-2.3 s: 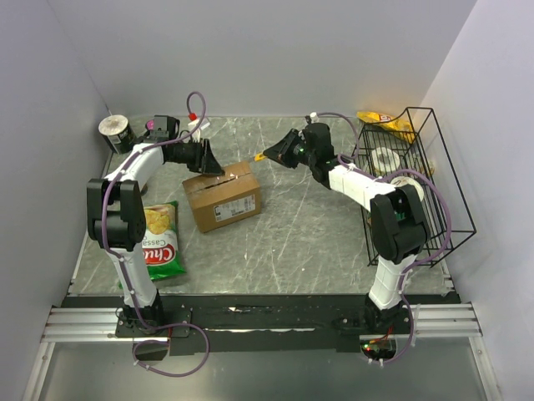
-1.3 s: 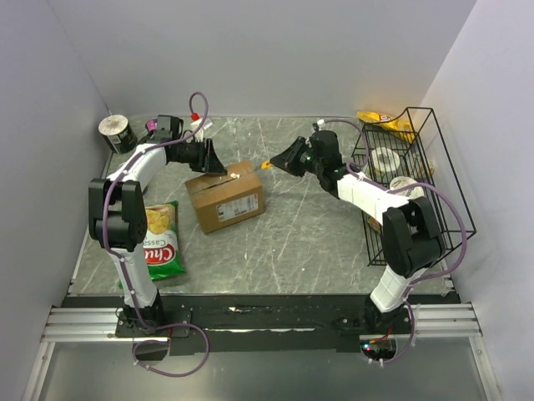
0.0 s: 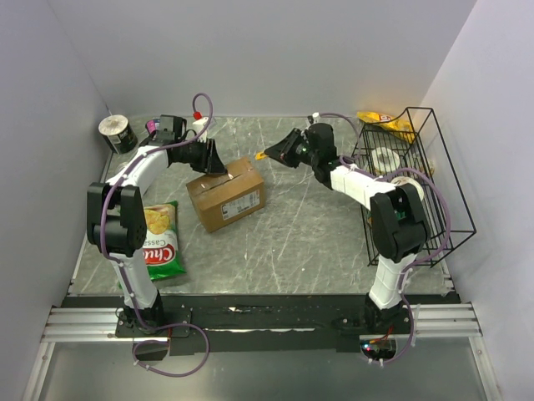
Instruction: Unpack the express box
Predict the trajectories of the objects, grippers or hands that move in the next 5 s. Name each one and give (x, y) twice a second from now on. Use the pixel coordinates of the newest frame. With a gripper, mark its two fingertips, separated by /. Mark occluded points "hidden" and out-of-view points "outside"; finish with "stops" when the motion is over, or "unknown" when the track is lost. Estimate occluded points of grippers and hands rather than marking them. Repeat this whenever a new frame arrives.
yellow utility knife: (272, 151) (277, 150) (279, 153) (278, 157) (278, 156) (278, 156) (279, 157) (283, 162) (286, 152) stops
robot's right gripper: (266, 151)/(268, 153) (269, 151)/(271, 154) (272, 150)/(274, 152) (271, 159)/(274, 161) (271, 156)/(273, 158) (271, 155)/(272, 157) (272, 157)/(274, 159) (275, 159)/(277, 161) (284, 157)/(286, 158) (277, 146)/(279, 147) (277, 151)/(279, 153)

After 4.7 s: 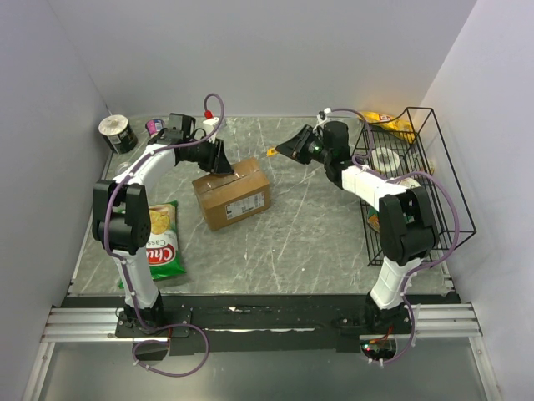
yellow utility knife: (284, 148) (283, 153) (284, 156) (286, 161) (295, 163) (291, 153) (282, 150) (280, 151) stops
robot's right gripper: (276, 148)/(279, 150) (276, 153)/(278, 155) (277, 157)/(279, 158) (280, 161)/(282, 163) (292, 167)/(294, 168) (284, 151)/(286, 152) (273, 150)/(275, 152) (275, 151)/(277, 152) (277, 150)/(279, 152) (276, 152)/(279, 154) (276, 155)/(278, 157)

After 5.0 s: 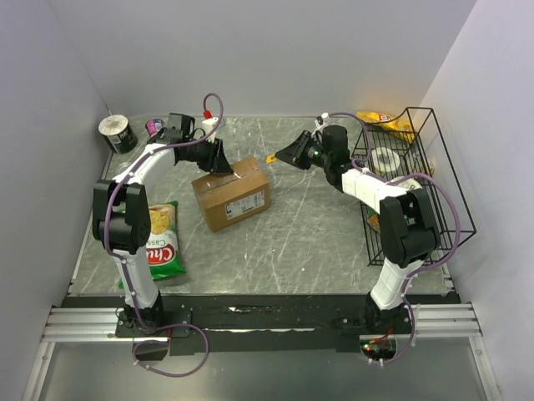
large cardboard express box: (231, 194) (231, 194) (233, 193) (234, 192) (235, 193) (236, 195) (237, 195) (234, 187) (228, 180) stops
yellow utility knife: (283, 155) (285, 162) (297, 175) (299, 198) (285, 221) (279, 221) stops
small brown carton: hidden hidden hidden hidden hidden hidden (238, 190) (234, 183) (229, 177) hidden hidden
robot's left gripper: (228, 169)/(233, 172) (226, 169)/(231, 171) (227, 168)/(232, 170) (232, 161)/(243, 171) (223, 171)/(232, 186) (225, 173)/(232, 184) (230, 178)/(232, 181) (225, 166)/(231, 170) (213, 149)/(228, 166) (202, 146)/(221, 167) (206, 148)/(212, 153)
robot's right gripper: (276, 155)/(278, 157) (279, 163)/(281, 165) (292, 169)/(295, 169) (298, 205)/(299, 201) (294, 213)/(298, 189) (258, 148)/(275, 125) (255, 187)/(270, 170) (261, 194)/(276, 176) (255, 180)/(272, 163) (253, 177)/(271, 162) (256, 183)/(269, 163)

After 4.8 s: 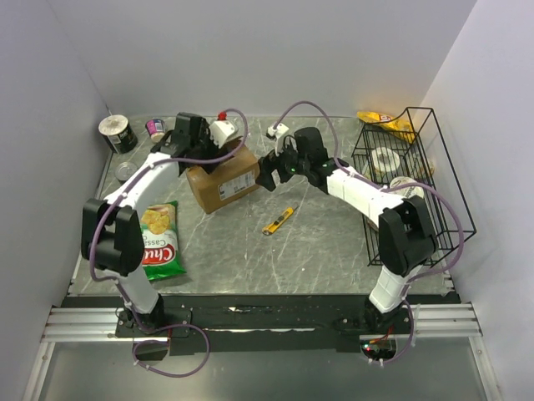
large cardboard express box: (224, 178) (232, 182) (240, 194) (247, 207) (254, 212) (257, 212) (256, 207) stops
yellow utility knife: (279, 221) (279, 221) (281, 223) (287, 229) (293, 237) stops
small brown carton: hidden (235, 179) (240, 190) (247, 202) (254, 207) (257, 207) (259, 205) stops
robot's left gripper: (204, 147)/(218, 162) (210, 153)/(210, 153) (229, 173)/(229, 173) (239, 177)/(239, 177) (242, 179)/(242, 179) stops
robot's right gripper: (256, 181)/(273, 165) (254, 170)/(262, 143) (261, 198)/(255, 171) (255, 224)/(246, 202) (258, 229)/(251, 211) (263, 231)/(258, 218) (270, 240)/(268, 223) (267, 184)/(274, 162) (259, 193)/(260, 171) (261, 203)/(260, 183) (259, 201)/(258, 188)

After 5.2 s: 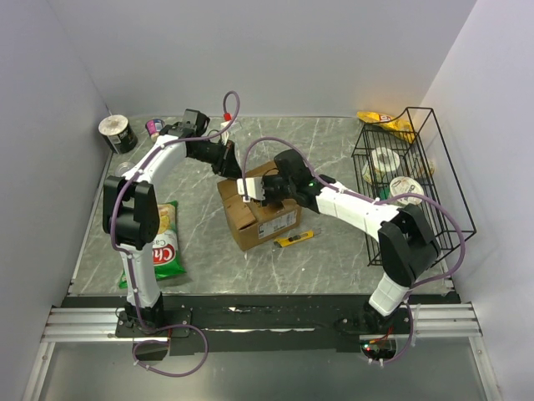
small brown carton: (262, 204) (262, 204) (266, 210) (261, 193) (251, 199) (251, 201) (245, 203) (284, 140) (296, 178) (297, 185) (297, 185)
robot's right gripper: (258, 192)/(258, 188) (257, 188)/(257, 188) (264, 192)/(264, 192) (259, 144)/(259, 144) (284, 123)/(294, 107) (258, 181)/(259, 162) (248, 183)/(248, 183) (302, 121)/(302, 121) (304, 169)/(311, 164) (262, 157)/(266, 146) (259, 216)/(259, 212)

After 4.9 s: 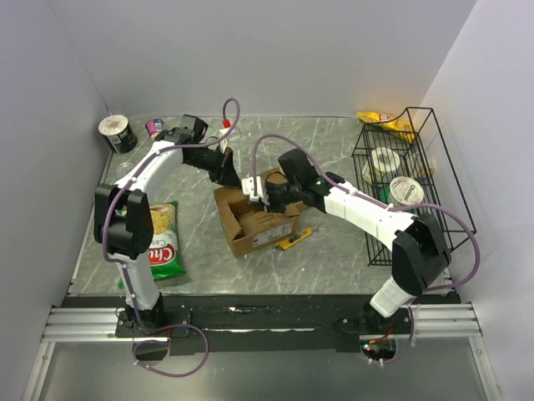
large cardboard express box: (257, 214) (261, 212) (259, 211) (257, 210) (258, 210) (263, 209) (262, 213) (250, 220) (225, 216) (210, 212) (208, 211)
small brown carton: (261, 222) (264, 219) (263, 218) (262, 217) (263, 217) (264, 211) (259, 171) (272, 123) (267, 137) (259, 156) (254, 171)
robot's left gripper: (243, 187)/(243, 187) (246, 186)/(246, 186) (245, 185)/(245, 185) (244, 183)/(244, 183) (244, 184)/(244, 184) (245, 184)/(245, 184) (245, 184)/(245, 184) (232, 194)/(232, 194) (203, 191)/(203, 191) (189, 188)/(189, 188) (184, 182)/(199, 189)
robot's right gripper: (254, 210)/(253, 207) (268, 213)/(267, 204) (270, 206)/(268, 193) (269, 203)/(268, 193) (269, 202)/(269, 202) (268, 195)/(268, 195) (266, 156)/(266, 156) (302, 114)/(302, 114) (299, 141)/(299, 141) (275, 150)/(275, 150) (262, 161)/(283, 153)

